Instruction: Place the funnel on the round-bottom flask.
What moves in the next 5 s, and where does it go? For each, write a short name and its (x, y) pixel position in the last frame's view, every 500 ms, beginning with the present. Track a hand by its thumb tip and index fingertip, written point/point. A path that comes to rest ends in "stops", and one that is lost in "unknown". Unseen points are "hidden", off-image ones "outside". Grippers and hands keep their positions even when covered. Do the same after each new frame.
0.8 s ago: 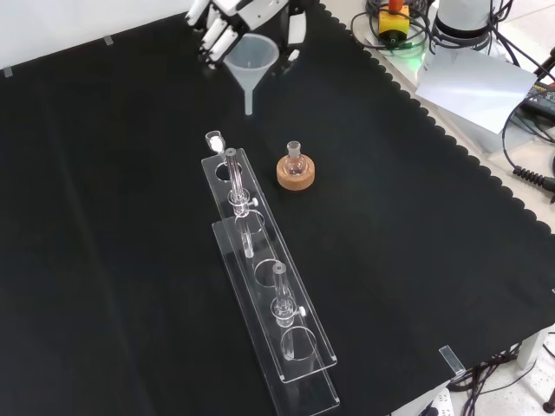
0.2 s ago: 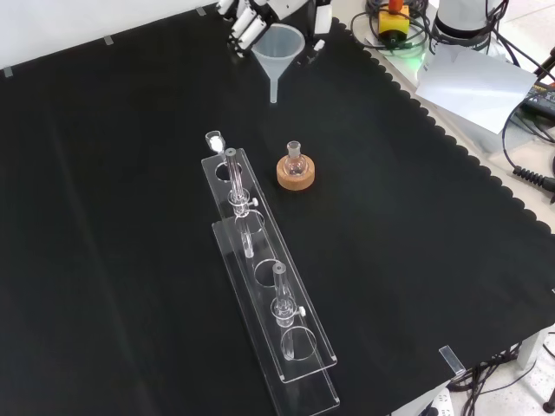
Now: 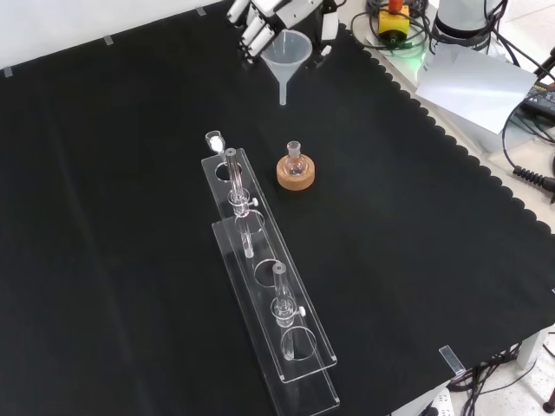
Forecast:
translucent plastic funnel: (285, 57) (285, 71) (291, 85) (294, 90) (296, 95) (298, 101) (298, 105) (297, 109) (296, 112) (296, 116) (295, 119)
white five-fingered robot hand: (314, 65)/(251, 63) (314, 76)/(254, 76) (319, 90)/(262, 93) (321, 95)/(265, 99) (323, 101)/(267, 105) (325, 106)/(269, 112) (325, 110)/(270, 118) (323, 115)/(270, 123) (323, 118)/(269, 126) (323, 120)/(268, 129) (321, 123)/(267, 132)

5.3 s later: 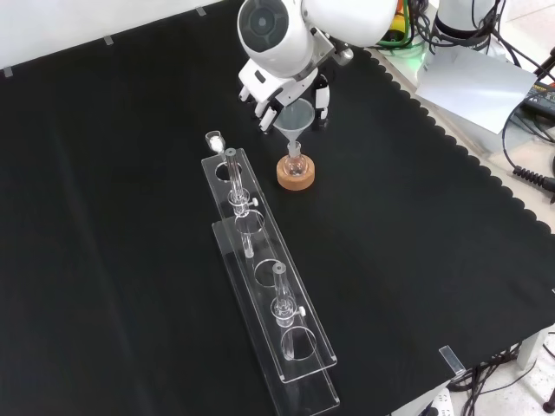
white five-fingered robot hand: (319, 125)/(265, 133) (317, 126)/(265, 134) (317, 127)/(264, 135) (317, 122)/(263, 130) (317, 122)/(263, 129) (318, 121)/(263, 129) (319, 120)/(261, 129) (320, 120)/(260, 128) (323, 114)/(259, 122) (322, 102)/(256, 109) (316, 94)/(251, 98)

